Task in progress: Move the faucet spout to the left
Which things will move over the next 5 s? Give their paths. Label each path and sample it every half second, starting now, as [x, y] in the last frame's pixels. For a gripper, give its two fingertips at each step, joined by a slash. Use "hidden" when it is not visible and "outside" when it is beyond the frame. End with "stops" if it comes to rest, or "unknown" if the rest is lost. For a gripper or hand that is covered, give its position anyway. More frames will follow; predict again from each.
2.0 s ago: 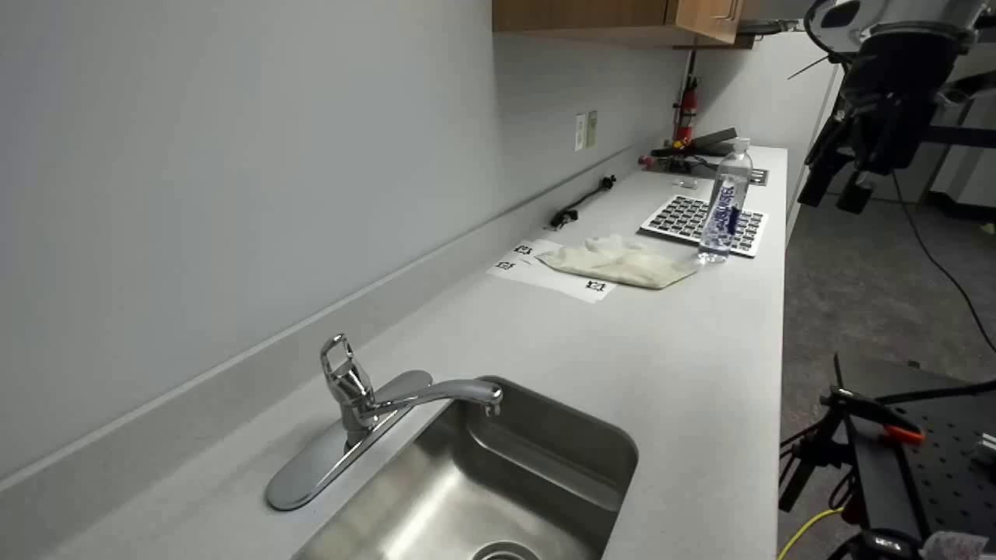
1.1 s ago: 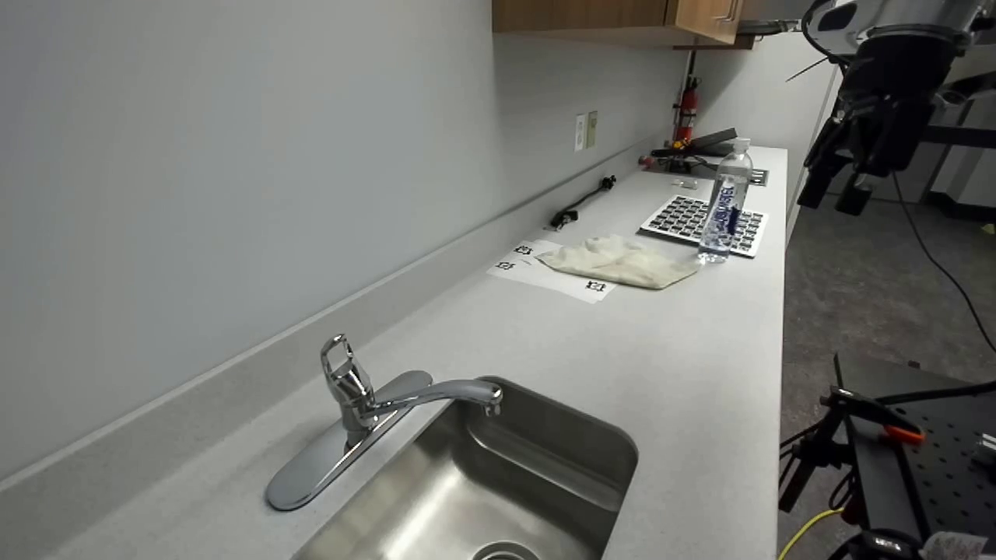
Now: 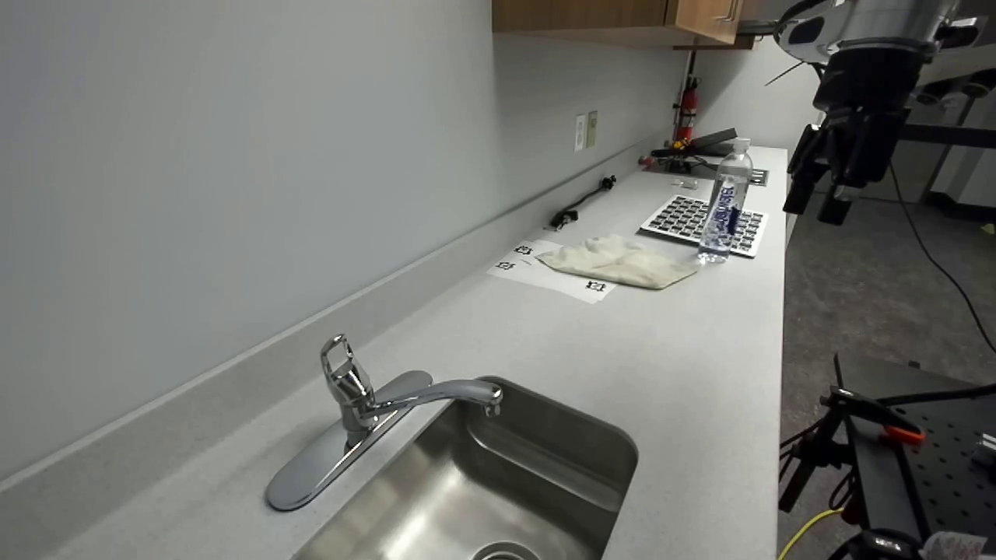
gripper: [794, 213]/[827, 223] [756, 241]/[790, 257] [705, 242]/[733, 260] [698, 241]/[725, 260] [690, 254]/[715, 276] [640, 302]/[655, 336] [588, 306]/[591, 340] [563, 301]/[557, 334] [563, 303]/[557, 336] [552, 303]/[543, 336] [518, 324]/[504, 359]

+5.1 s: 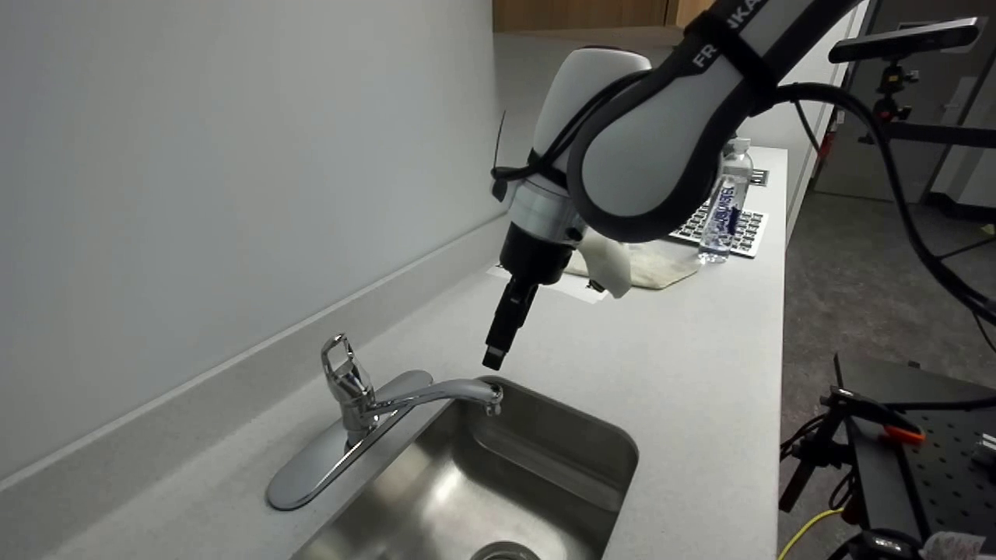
chrome faucet spout: [440, 395] [440, 395] [437, 400] [410, 432] [405, 436] [402, 439] [386, 447] [355, 458] [339, 462] stops
gripper: [508, 331]/[492, 366] [478, 351]/[455, 388] [471, 356]/[447, 394] [449, 380]/[422, 424] [403, 420]/[368, 480] [398, 423]/[367, 482] [385, 429]/[351, 489] [349, 440]/[306, 507] [311, 449]/[263, 528] [277, 470]/outside [268, 421]/[206, 494]

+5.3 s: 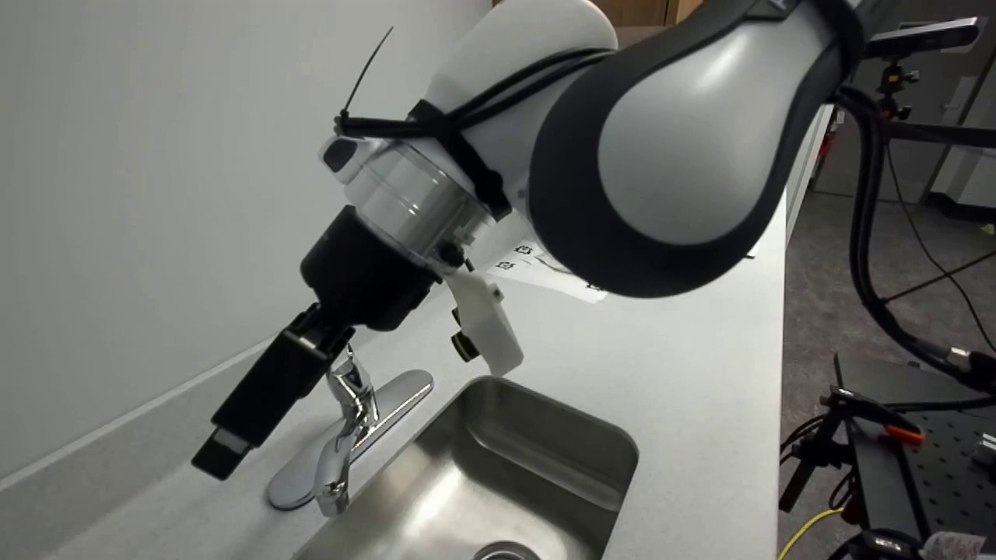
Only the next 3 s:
gripper: [271, 397]/[211, 465] [339, 333]/[309, 388] [372, 287]/[354, 341] [413, 243]/[403, 292] [451, 225]/[446, 270] [487, 233]/[488, 273] [493, 231]/[495, 271]

